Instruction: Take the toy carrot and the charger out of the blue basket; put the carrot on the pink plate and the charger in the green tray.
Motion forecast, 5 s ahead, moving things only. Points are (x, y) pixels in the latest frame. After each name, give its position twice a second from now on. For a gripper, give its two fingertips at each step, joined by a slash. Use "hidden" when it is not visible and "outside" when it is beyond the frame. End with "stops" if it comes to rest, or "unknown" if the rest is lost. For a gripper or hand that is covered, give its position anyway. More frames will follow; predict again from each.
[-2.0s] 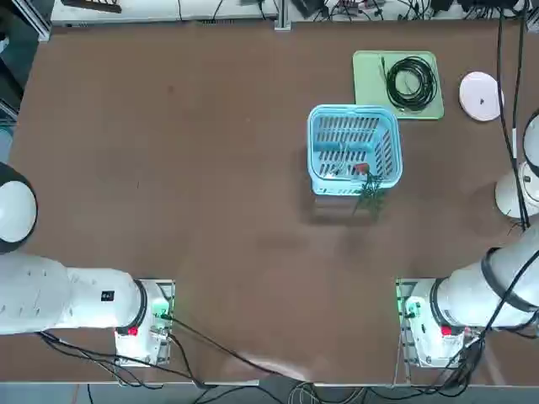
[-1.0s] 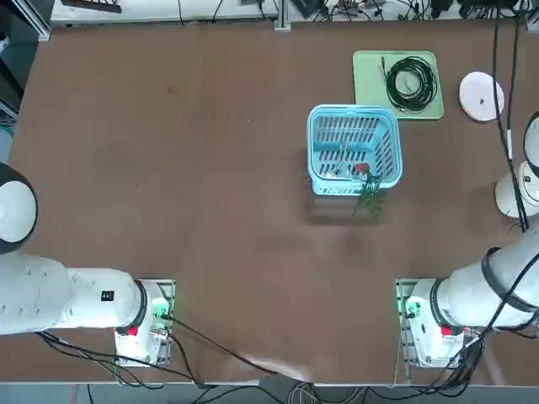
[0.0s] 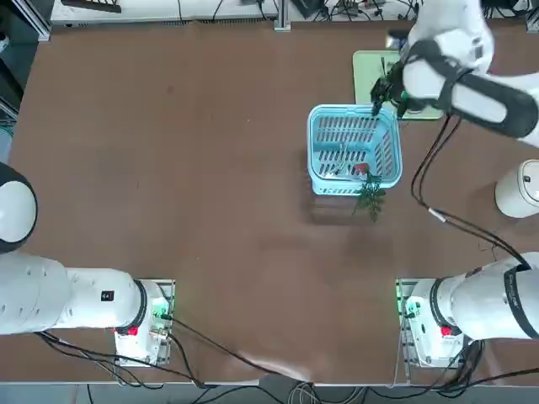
toy carrot with green leaves: (366, 185) (366, 185) (366, 185) (366, 185) (368, 182) (372, 176) (376, 169) (404, 122) (464, 90) (494, 85) (510, 86)
right gripper: (374, 115)/(399, 119) (360, 146)/(379, 144) (352, 165)/(368, 162) (350, 173)/(363, 168) (351, 172)/(363, 167) (357, 164)/(367, 161) (362, 157)/(371, 154) (389, 105)/(399, 104) (443, 73)/(455, 73) (471, 69)/(480, 73) (488, 71)/(494, 80)

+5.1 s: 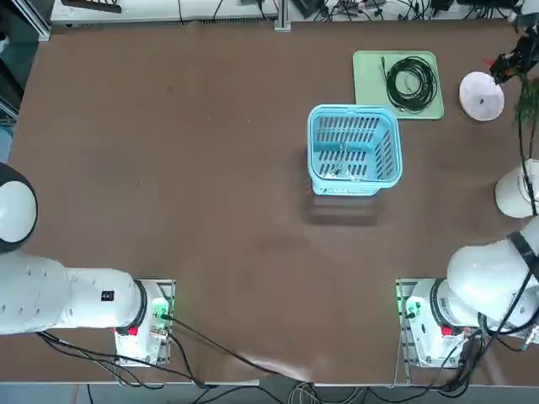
toy carrot with green leaves: (515, 86) (508, 90) (502, 93) (491, 99) (484, 102) stops
right gripper: (492, 72)/(498, 82) (486, 74)/(491, 84) (479, 77)/(484, 87) (478, 84)/(488, 88) (477, 87)/(496, 85) (480, 75)/(502, 71) (477, 48)/(501, 46) (449, 31)/(477, 32) (398, 64)/(421, 62) (355, 106)/(373, 103) (335, 133)/(351, 131)

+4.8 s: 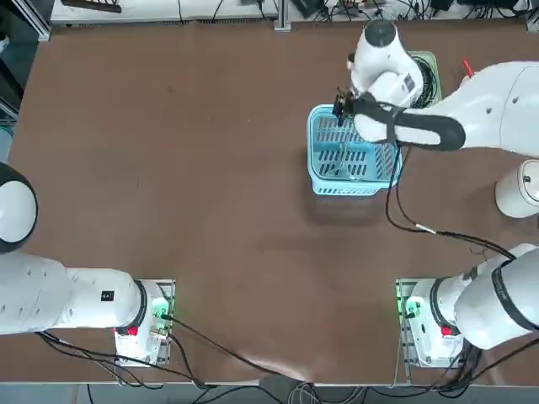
pale blue charger with white cable: (339, 162) (339, 162) (339, 162) (339, 162) (339, 162) (339, 162) (339, 162) (339, 159) (340, 154) (352, 137) (360, 112)
right gripper: (339, 125)/(355, 124) (331, 140)/(346, 139) (329, 147)/(343, 148) (332, 148)/(345, 151) (335, 146)/(345, 149) (338, 146)/(344, 148) (340, 145)/(344, 146) (342, 139)/(347, 140) (344, 130)/(348, 131) (351, 112)/(356, 112) (366, 87)/(371, 88)

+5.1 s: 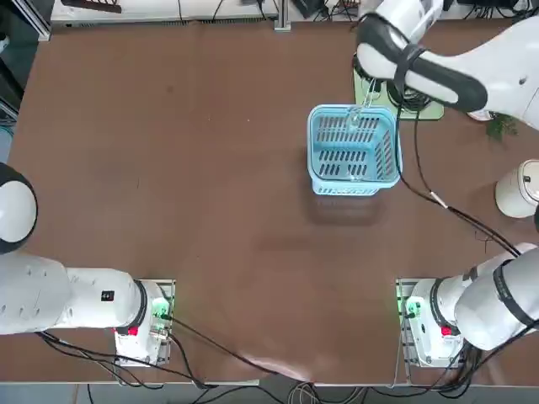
pale blue charger with white cable: (361, 105) (389, 77) (403, 56) (401, 60) (389, 68) (383, 73) (386, 79) (392, 84) stops
right gripper: (371, 81)/(375, 82) (397, 42)/(401, 43) (414, 19)/(418, 20) (411, 26)/(415, 27) (396, 41)/(400, 42) (389, 51)/(394, 51) (391, 55)/(398, 55) (394, 56)/(407, 56) (391, 40)/(411, 40) (390, 32)/(414, 32) outside

